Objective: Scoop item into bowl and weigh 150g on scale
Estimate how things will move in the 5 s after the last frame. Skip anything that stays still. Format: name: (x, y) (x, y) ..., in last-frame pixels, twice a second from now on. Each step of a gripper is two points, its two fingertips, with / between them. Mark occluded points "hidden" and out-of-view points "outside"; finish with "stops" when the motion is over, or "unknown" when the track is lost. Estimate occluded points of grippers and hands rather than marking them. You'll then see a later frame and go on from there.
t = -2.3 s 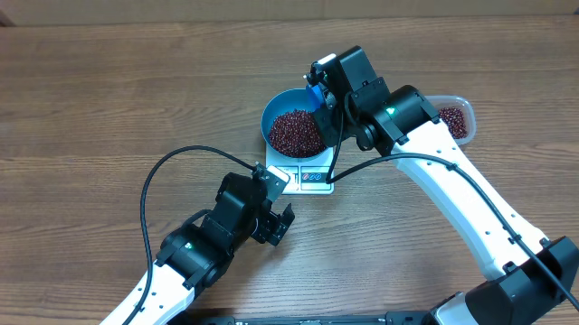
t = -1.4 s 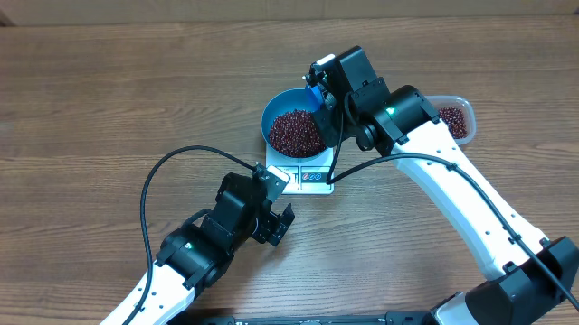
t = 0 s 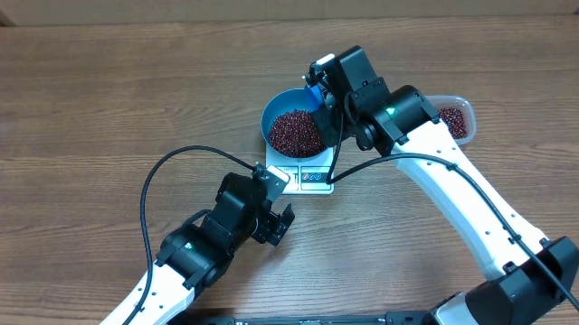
blue measuring scoop: (328, 104) (328, 104) (327, 106) (324, 108) (322, 109) (320, 110) (350, 107) (402, 101) (454, 95) (458, 99) (451, 104)
robot's right gripper: (329, 115)/(329, 115) (328, 116)/(328, 116) (327, 117)/(327, 117) (324, 117)/(324, 117) (326, 116)/(326, 116) (321, 121)/(321, 121) (318, 122)/(318, 122) (363, 82)/(363, 82) (450, 95)/(450, 95) (469, 109)/(469, 109) (469, 110)/(469, 110)

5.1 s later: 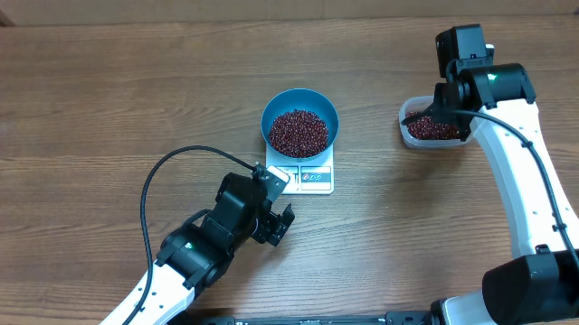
blue measuring scoop: (450, 106) (432, 116) (436, 125) (439, 132) stops
robot's left gripper: (248, 181)/(287, 208) (248, 181)/(287, 208) (248, 182)/(287, 208) (248, 182)/(287, 208) (248, 182)/(287, 208) (248, 182)/(287, 208) (248, 182)/(287, 208) (248, 182)/(287, 208) (248, 182)/(287, 208) (233, 182)/(273, 204) (215, 181)/(257, 200)
robot's right gripper: (465, 111)/(465, 111) (425, 109)/(425, 109) (426, 120)/(426, 120) (425, 135)/(452, 170) (446, 126)/(490, 159) (446, 137)/(501, 158) stops

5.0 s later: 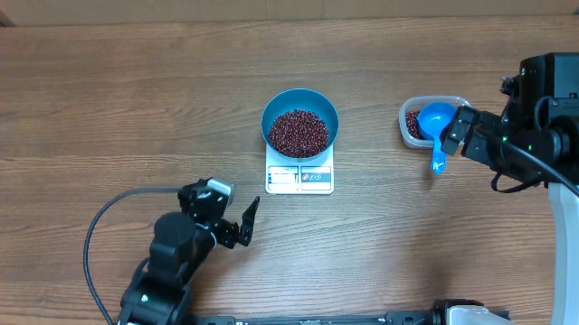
robot's left gripper: (215, 181)/(257, 200) (194, 179)/(240, 197) (192, 185)/(237, 205) (177, 186)/(225, 198) (159, 189)/(208, 192) stops
robot's right gripper: (446, 137)/(500, 158) (446, 137)/(500, 158) (446, 137)/(500, 158) (445, 137)/(500, 158) (445, 137)/(500, 158) (446, 137)/(500, 158) (446, 137)/(500, 158) (448, 99)/(501, 120) (445, 109)/(494, 114) (417, 171)/(458, 168) (410, 183)/(459, 178)

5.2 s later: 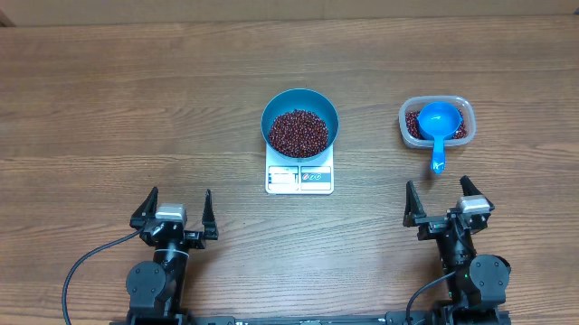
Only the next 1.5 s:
robot's right gripper: (412, 183)/(461, 178) (424, 179)/(472, 181) stops

